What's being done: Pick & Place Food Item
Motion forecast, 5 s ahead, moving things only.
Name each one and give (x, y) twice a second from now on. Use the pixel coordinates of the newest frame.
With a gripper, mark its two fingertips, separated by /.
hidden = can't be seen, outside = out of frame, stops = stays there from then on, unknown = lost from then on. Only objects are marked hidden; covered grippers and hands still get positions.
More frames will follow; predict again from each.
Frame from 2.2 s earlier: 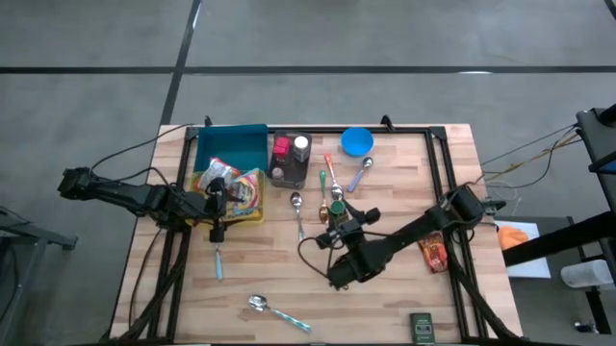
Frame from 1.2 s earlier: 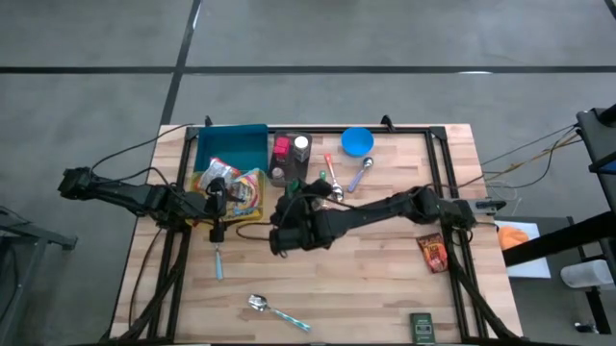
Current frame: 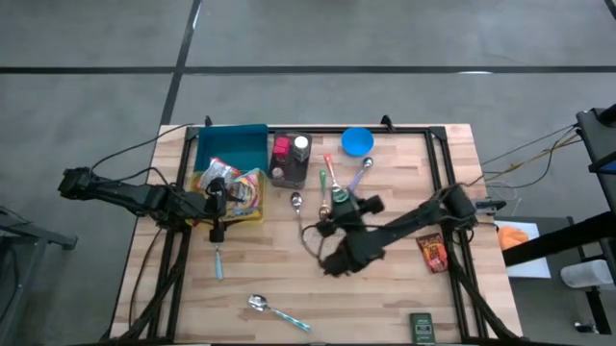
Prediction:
green-capped spice bottle: (340, 200) (366, 178) (376, 171) (360, 186) (342, 197) (327, 199) (322, 188) (314, 168) (298, 160) (290, 163) (290, 166)
robot's right gripper: (333, 193)/(346, 187) (367, 166)/(381, 162) (369, 156)/(383, 153) (362, 177)/(375, 176) (333, 192)/(346, 189) (318, 196)/(330, 189) (314, 184)/(324, 174) (308, 166)/(315, 155) (288, 156)/(294, 144) (280, 158)/(286, 148) (283, 165)/(289, 155)

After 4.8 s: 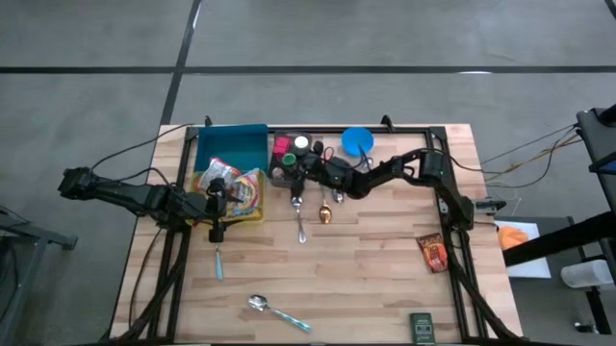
robot's right gripper: (281, 163)/(287, 153) (284, 167)/(290, 158) (283, 167)/(289, 157) (283, 168)/(290, 156) (281, 166)/(289, 153) (281, 169)/(288, 155) (304, 186)/(311, 172) (350, 205)/(360, 194) (392, 229)/(406, 220) (415, 255)/(431, 249) (426, 275)/(441, 268)

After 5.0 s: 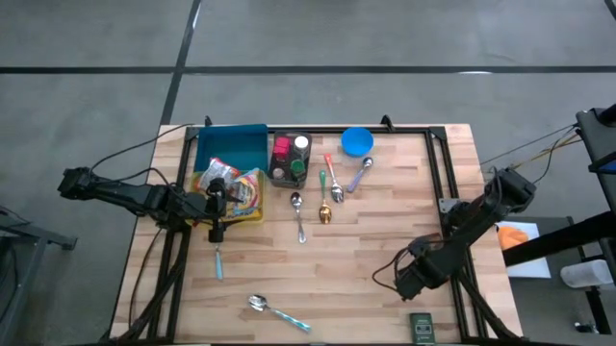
red-orange food packet: (434, 253) (434, 253) (433, 252) (432, 252) (423, 244) (411, 234) (390, 217) (367, 199) (344, 182) (316, 176) (291, 159)
robot's right gripper: (426, 275)/(441, 268) (429, 274)/(444, 267) (433, 269)/(447, 261) (434, 269)/(442, 264) (437, 267)/(439, 265) (417, 256)/(419, 255) (388, 228)/(390, 227) (370, 211)/(372, 209) (344, 197)/(346, 195) (314, 183)/(315, 181) (293, 168)/(294, 166)

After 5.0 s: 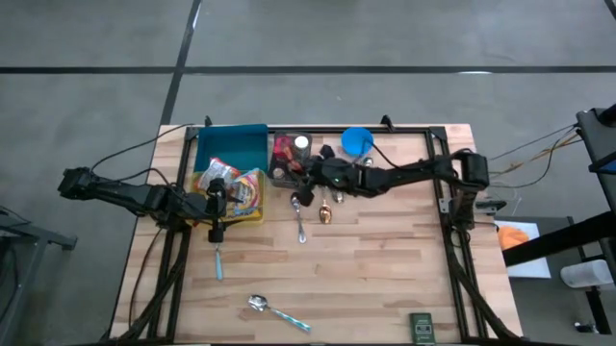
red-orange food packet: (291, 159) (285, 144) (287, 140) (293, 144) (294, 147) (293, 151) (292, 154) (292, 156) (292, 157) (291, 161) (291, 163)
robot's right gripper: (293, 168)/(294, 166) (289, 153)/(291, 150) (295, 154)/(296, 152) (302, 160)/(303, 158) (302, 159)/(303, 156) (300, 162)/(306, 153) (298, 159)/(304, 150) (296, 158)/(301, 148) (312, 173)/(319, 163) (344, 197)/(354, 188) (370, 235)/(383, 230)

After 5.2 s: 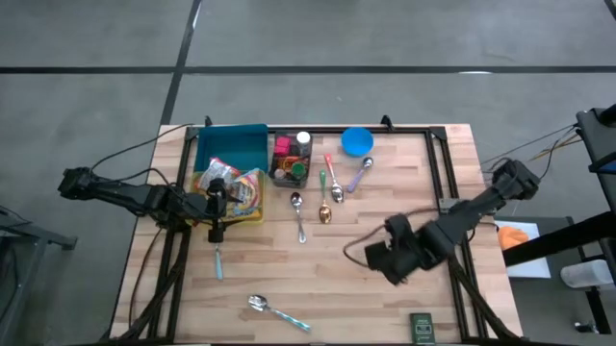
robot's right gripper: (379, 251)/(392, 247) (399, 304)/(414, 302) (406, 328)/(422, 325) (415, 334)/(435, 330) (414, 329)/(439, 325) (412, 329)/(436, 325) (407, 325)/(431, 321) (404, 321)/(427, 318) (407, 322)/(425, 320) (406, 323)/(425, 320) (406, 312)/(426, 309)

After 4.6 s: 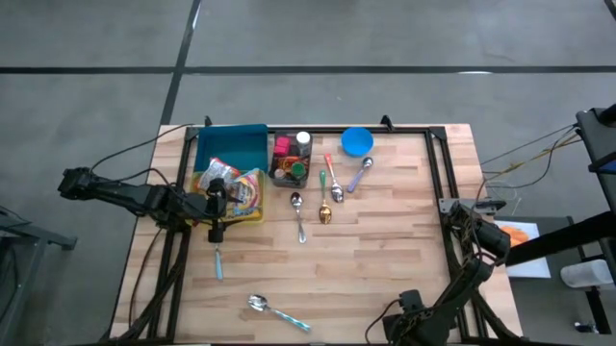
dark green box: hidden hidden (400, 278) (383, 244) (360, 214) (339, 190) (319, 165) (305, 151) (297, 145) stops
robot's right gripper: (406, 323)/(426, 319) (405, 309)/(424, 305) (386, 279)/(403, 272) (372, 247)/(388, 237) (344, 219)/(356, 205) (323, 194)/(333, 179) (310, 171)/(320, 155) (299, 153)/(308, 137) (288, 147)/(297, 132) stops

